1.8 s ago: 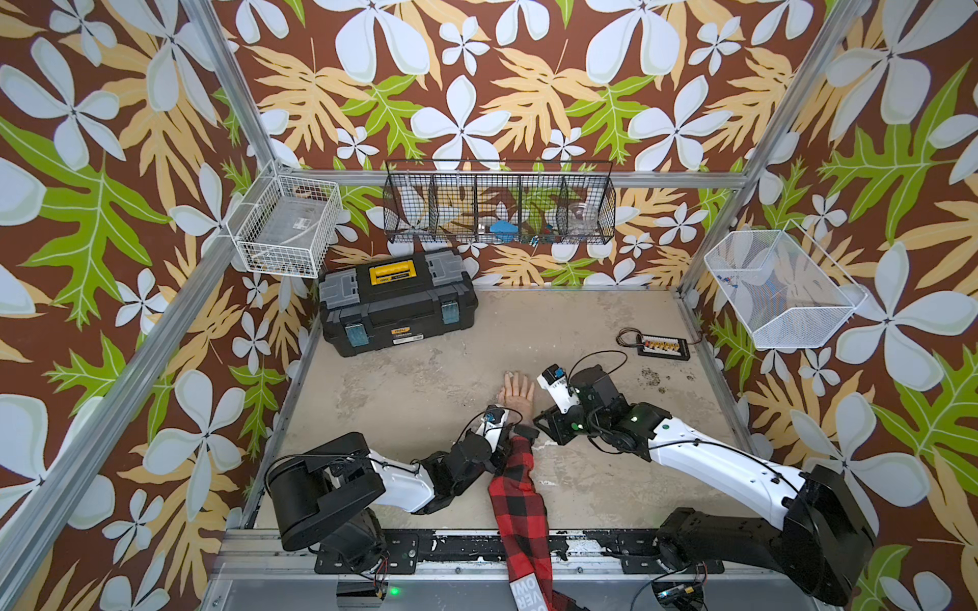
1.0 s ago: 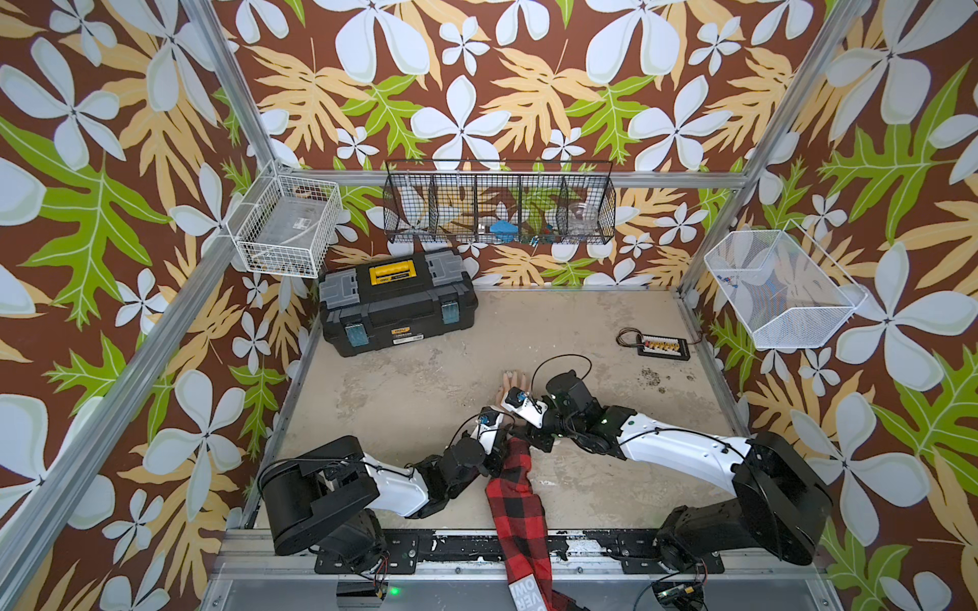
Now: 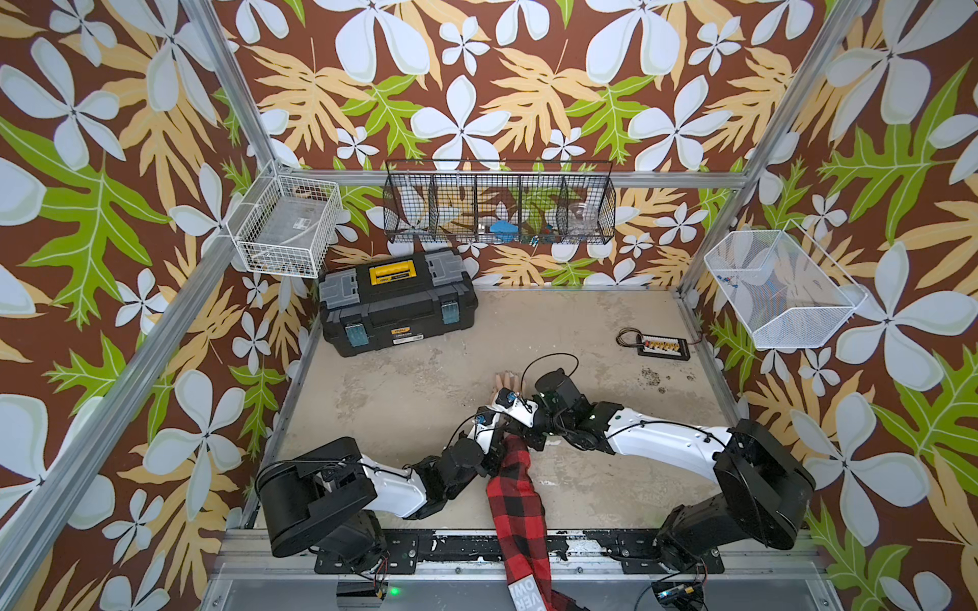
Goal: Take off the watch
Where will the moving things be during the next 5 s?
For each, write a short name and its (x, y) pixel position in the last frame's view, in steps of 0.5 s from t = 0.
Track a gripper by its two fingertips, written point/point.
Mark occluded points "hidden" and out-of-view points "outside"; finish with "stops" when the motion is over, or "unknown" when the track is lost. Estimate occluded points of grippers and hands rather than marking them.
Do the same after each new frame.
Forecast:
robot's left gripper: (502, 431)/(503, 431) (502, 431)/(503, 431) (504, 429)/(505, 429) (488, 428)/(489, 428) (482, 427)/(486, 428) (494, 418)/(506, 424) (500, 418)/(505, 420) (496, 424)/(498, 425) (496, 426)/(497, 427) (495, 422)/(496, 423) (488, 418)/(489, 418)
robot's right gripper: (504, 429)/(507, 421) (510, 430)/(513, 422) (515, 427)/(518, 419) (522, 425)/(525, 418) (521, 428)/(524, 421) (522, 418)/(527, 411) (516, 420)/(522, 407) (502, 423)/(510, 406) (496, 425)/(499, 413) (502, 423)/(504, 415) (519, 415)/(523, 408)

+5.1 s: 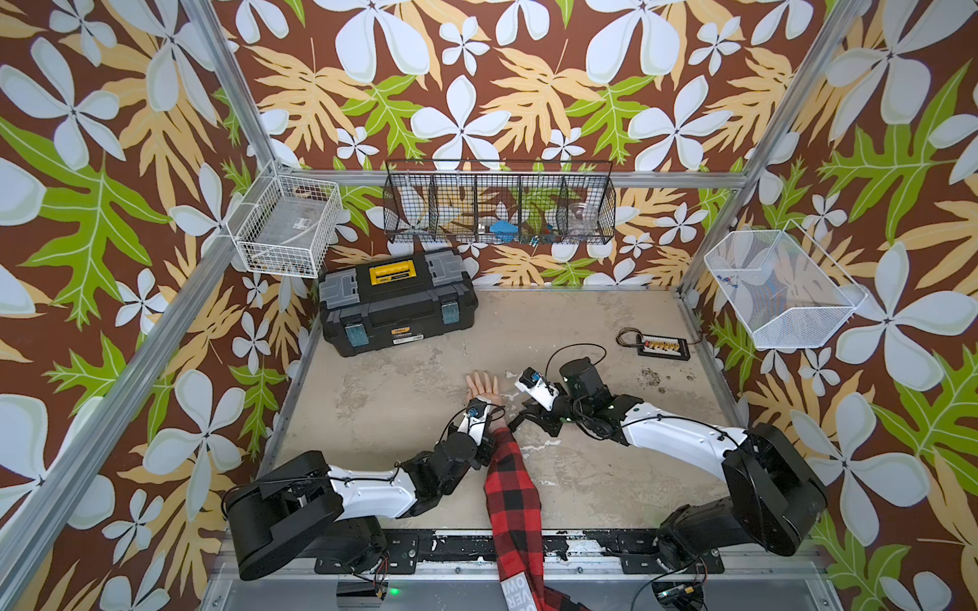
black wristwatch: (495, 425) (491, 426) (480, 430) (481, 431) (481, 430) (480, 429) (478, 429) (478, 429) (478, 429) (477, 426) (469, 419)
robot's left gripper: (489, 417)/(490, 418) (482, 412)/(493, 416) (476, 419)/(484, 421) (478, 423)/(486, 425) (482, 423)/(486, 424) (484, 422)/(486, 423) (484, 422)/(486, 423) (484, 422)/(486, 423) (484, 423)/(486, 423) (486, 419)/(487, 419) (460, 414)/(461, 414)
robot's right gripper: (520, 414)/(524, 406) (520, 402)/(532, 389) (499, 428)/(516, 417) (485, 440)/(504, 429) (488, 440)/(509, 430) (495, 449)/(518, 440) (500, 450)/(525, 444) (491, 462)/(515, 458) (481, 457)/(505, 454) (493, 452)/(506, 451) (511, 443)/(524, 441)

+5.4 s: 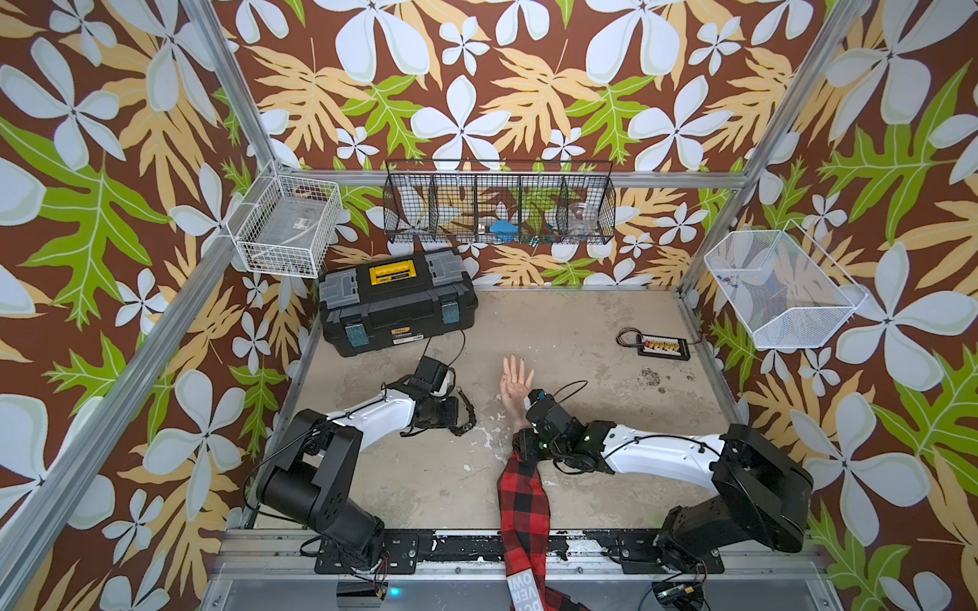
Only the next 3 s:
robot's left gripper: (451, 419)/(453, 419) (433, 405)/(446, 404) (417, 378)/(444, 377) (375, 367)/(414, 359) (354, 378)/(393, 367) (357, 386)/(395, 377) (361, 377)/(399, 369)
robot's right gripper: (514, 443)/(528, 442) (513, 441)/(531, 439) (516, 418)/(542, 415) (578, 374)/(613, 376) (617, 369)/(656, 373) stops

